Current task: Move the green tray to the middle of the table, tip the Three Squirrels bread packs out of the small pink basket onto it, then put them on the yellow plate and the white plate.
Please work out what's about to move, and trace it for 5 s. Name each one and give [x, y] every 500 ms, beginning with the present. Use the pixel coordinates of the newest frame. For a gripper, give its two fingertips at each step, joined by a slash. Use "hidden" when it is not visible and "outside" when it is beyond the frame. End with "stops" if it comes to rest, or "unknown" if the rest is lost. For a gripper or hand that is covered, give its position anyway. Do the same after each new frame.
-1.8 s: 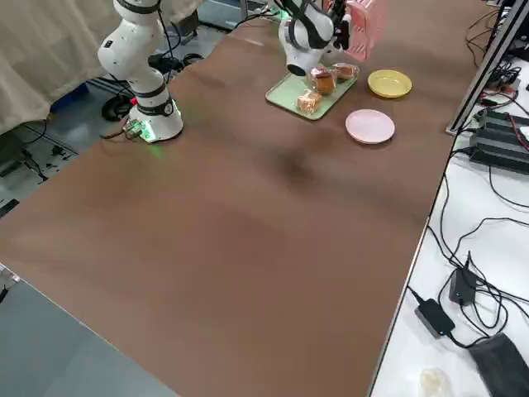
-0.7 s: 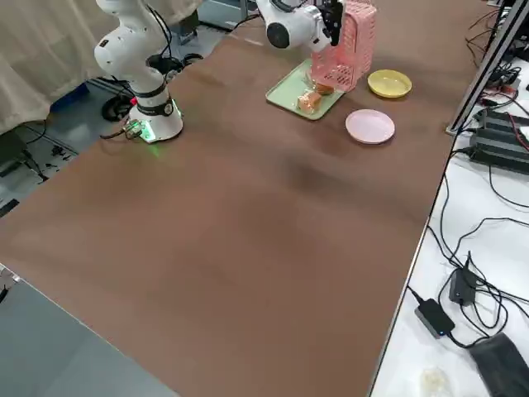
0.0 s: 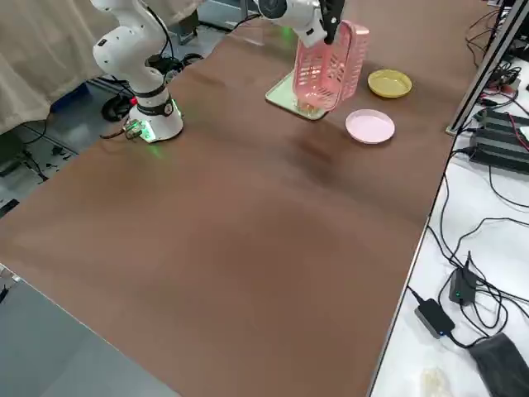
pink plastic basket: [331, 65] [296, 104] [274, 126] [259, 144] [255, 158] [250, 171] [249, 174] stops
robot's left gripper: outside [374, 17]/[381, 9] [361, 29]/[366, 20] [349, 58]/[352, 46] [330, 71]/[338, 60] [333, 69]/[346, 60] [325, 74]/[342, 67] [321, 80]/[340, 74] [315, 84]/[334, 78] [314, 88]/[333, 82] [317, 89]/[331, 84]
robot's right gripper: [331, 23]/[332, 20] [306, 65]/[307, 62] [286, 92]/[287, 90] [278, 114]/[280, 113] [275, 133]/[276, 132] [272, 143]/[274, 142] [269, 146]/[275, 140] [267, 147]/[283, 130] [278, 131]/[297, 112] [280, 83]/[302, 64] [275, 69]/[299, 51]

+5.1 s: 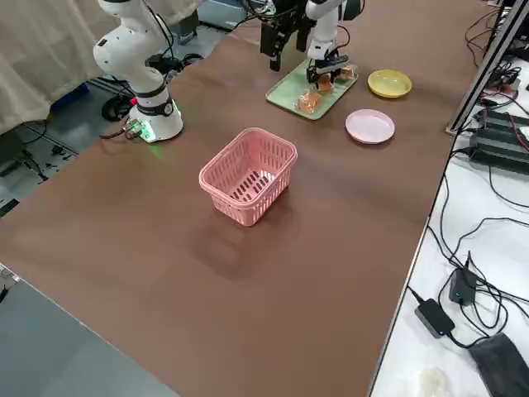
wrapped bread pack: [324, 83] [320, 77] [315, 71] [301, 74] [291, 80] [290, 89] stops
robot's left gripper: [317, 88]/[330, 85] [320, 77]/[329, 74] [311, 69]/[320, 64] [299, 74]/[306, 69] [290, 79]/[297, 73] [288, 87]/[294, 81] [287, 87]/[297, 78] [297, 80]/[307, 69] [306, 83]/[315, 71] [312, 86]/[318, 73] [310, 87]/[317, 74]

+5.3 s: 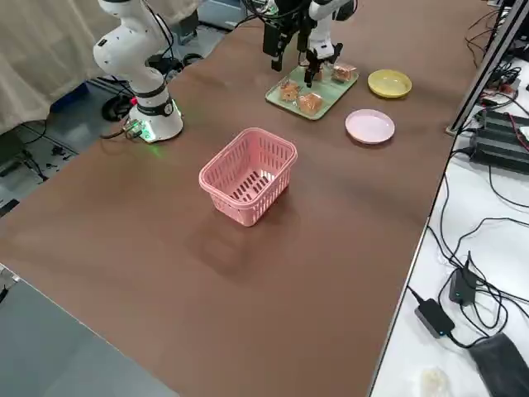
robot's left gripper: [309, 86]/[316, 73] [311, 82]/[319, 69] [311, 80]/[319, 67] [309, 78]/[318, 65] [308, 77]/[317, 63] [308, 74]/[318, 60] [326, 56]/[336, 42] [366, 33]/[375, 21] outside outside outside
robot's right gripper: [277, 68]/[300, 51] [277, 68]/[300, 51] [277, 68]/[300, 51] [277, 68]/[300, 51] [277, 68]/[300, 51] [277, 68]/[300, 51] [278, 68]/[300, 51] [279, 66]/[301, 49] [280, 66]/[302, 49] [285, 74]/[305, 57] [311, 87]/[326, 72]

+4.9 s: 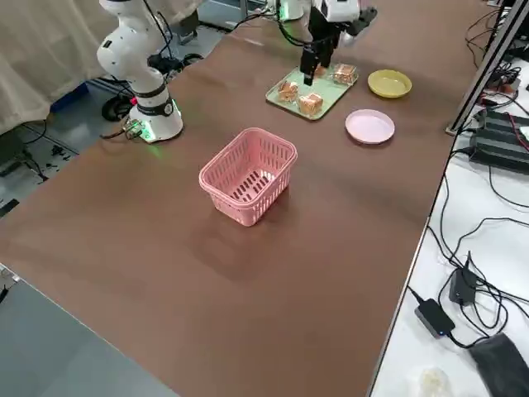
wrapped bread pack: [310, 103] [310, 103] [310, 103] [310, 103] [310, 103] [309, 102] [309, 101] [310, 100] [339, 99] [362, 106] [382, 118]
wrapped bread pack: [345, 74] [345, 74] [345, 74] [345, 74] [345, 74] [345, 75] [347, 74] [352, 71] [382, 56] [393, 59] [392, 74]
robot's left gripper: outside [377, 18]/[384, 11] [353, 47]/[357, 39] [347, 66]/[348, 56] [344, 72]/[345, 62] [341, 78]/[343, 68] [341, 78]/[343, 71] [349, 73]/[350, 67] [386, 49]/[386, 44] [393, 64]/[393, 59] [390, 71]/[390, 67]
robot's right gripper: [309, 84]/[324, 68] [319, 91]/[333, 78] [323, 99]/[339, 89] [313, 105]/[330, 96] [306, 105]/[322, 97] [302, 105]/[318, 96] [305, 105]/[317, 99] [308, 103]/[318, 98] [335, 102]/[345, 94] [360, 102]/[370, 93] [379, 119]/[388, 110]

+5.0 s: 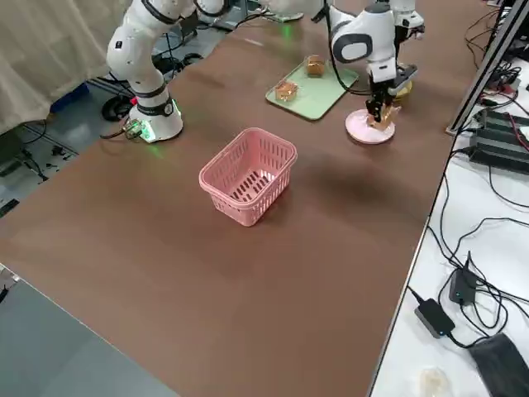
wrapped bread pack: [382, 118] [379, 120] [375, 123] [372, 125] stops
wrapped bread pack: [316, 65] [316, 65] [316, 65] [316, 65] [316, 65] [316, 65] [316, 66] [316, 66] [321, 65] [327, 63] [347, 60]
robot's left gripper: [390, 71]/[390, 67] [391, 75]/[391, 70] [393, 76]/[393, 68] [395, 64]/[395, 54] [364, 52]/[365, 42] [335, 58]/[333, 47] [318, 64]/[319, 53] [315, 67]/[316, 57] [313, 72]/[315, 62] [316, 72]/[318, 65] [359, 47]/[360, 40]
robot's right gripper: [379, 119]/[388, 110] [375, 122]/[382, 114] [371, 121]/[378, 114] [369, 121]/[379, 111] [366, 104]/[379, 92] [330, 88]/[343, 77] [300, 93]/[313, 83] [290, 94]/[303, 85] [286, 89]/[300, 80] [282, 85]/[296, 75] [280, 90]/[293, 81]

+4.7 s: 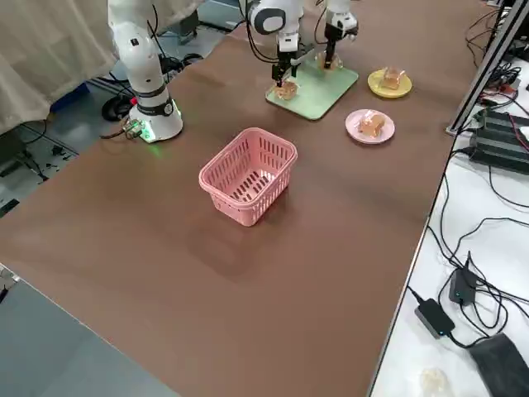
wrapped bread pack: [285, 90] [287, 90] [288, 90] [289, 90] [289, 90] [290, 90] [291, 90] [291, 90] [294, 90] [302, 89] [331, 85]
wrapped bread pack: [329, 62] [359, 58] [389, 54] [394, 57] [399, 60] [402, 63] [401, 66] [401, 69] stops
robot's left gripper: [327, 67]/[328, 60] [375, 40]/[377, 34] [389, 58]/[390, 52] [395, 62]/[396, 57] [399, 66]/[400, 61] [402, 65]/[403, 60] [402, 70]/[402, 65] [400, 73]/[400, 68] stops
robot's right gripper: [281, 86]/[294, 77] [281, 92]/[294, 83] [282, 96]/[295, 87] [282, 96]/[295, 87] [283, 96]/[296, 86] [283, 94]/[296, 84] [282, 94]/[296, 85] [284, 95]/[297, 86] [288, 93]/[296, 87] [296, 93]/[303, 88] [324, 83]/[332, 77]

